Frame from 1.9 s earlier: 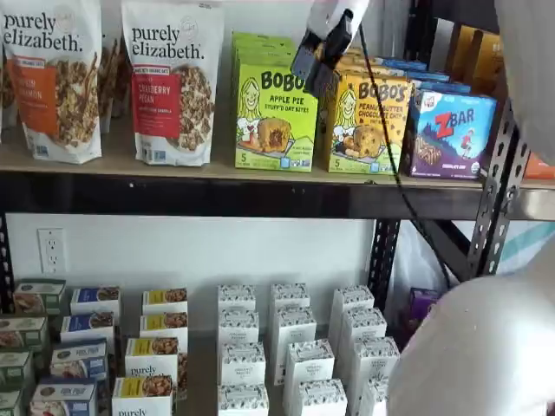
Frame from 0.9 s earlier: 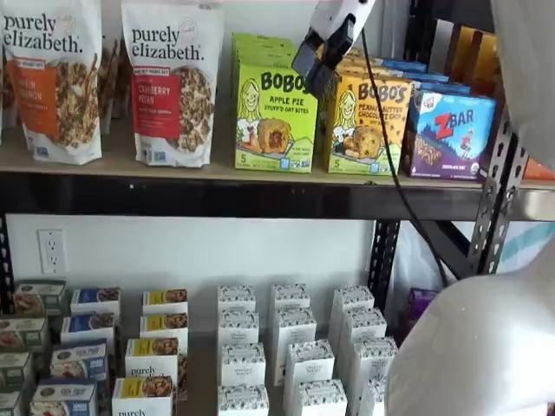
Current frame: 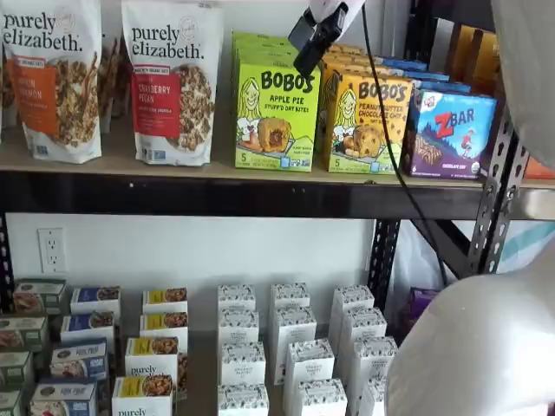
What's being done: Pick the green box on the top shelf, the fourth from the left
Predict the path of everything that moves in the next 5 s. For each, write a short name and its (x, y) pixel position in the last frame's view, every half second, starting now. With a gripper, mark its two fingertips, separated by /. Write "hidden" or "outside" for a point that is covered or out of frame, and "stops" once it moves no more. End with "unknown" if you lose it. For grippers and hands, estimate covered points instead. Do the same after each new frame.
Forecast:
white gripper with black fingers: (301, 73)/(295, 45) (297, 74)/(292, 44) (296, 78)/(292, 48) (298, 83)/(293, 55) (300, 86)/(293, 59) (301, 89)/(293, 63) (301, 93)/(292, 66) (300, 98)/(292, 70) (300, 102)/(291, 72) stops

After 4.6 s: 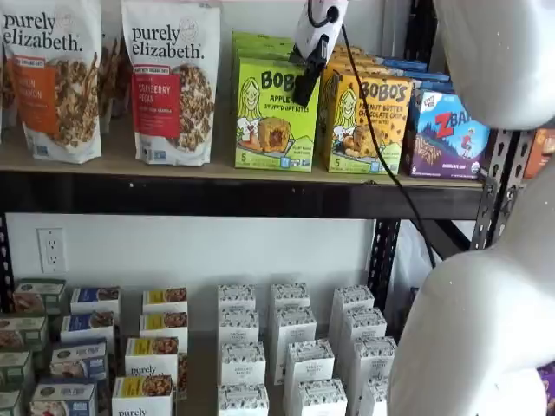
green Bobo's apple pie box: (277, 115) (277, 115) (277, 115) (277, 115) (277, 115) (276, 113) (275, 111) (276, 109) (281, 110) (288, 112) (300, 119)
white gripper with black fingers: (299, 104)/(290, 74) (297, 105)/(290, 75) (296, 106)/(289, 76) (295, 107)/(289, 81) (294, 107)/(289, 89) (293, 106)/(290, 92) (292, 104)/(289, 90) (293, 100)/(290, 86) (298, 98)/(295, 84) (306, 98)/(301, 85) (318, 101)/(313, 87)

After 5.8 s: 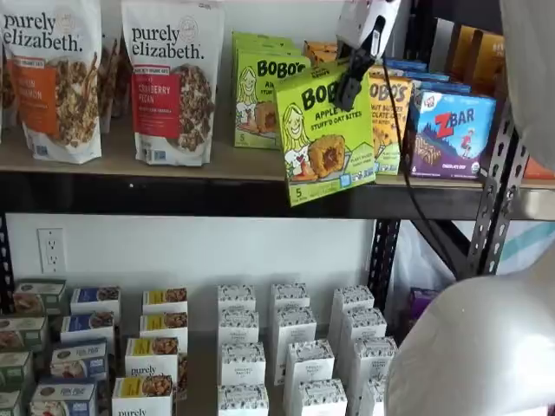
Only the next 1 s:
green Bobo's apple pie box: (326, 133) (338, 141) (345, 153)
white gripper with black fingers: (342, 107)/(335, 94) (356, 115)/(348, 101) (363, 127)/(356, 113)

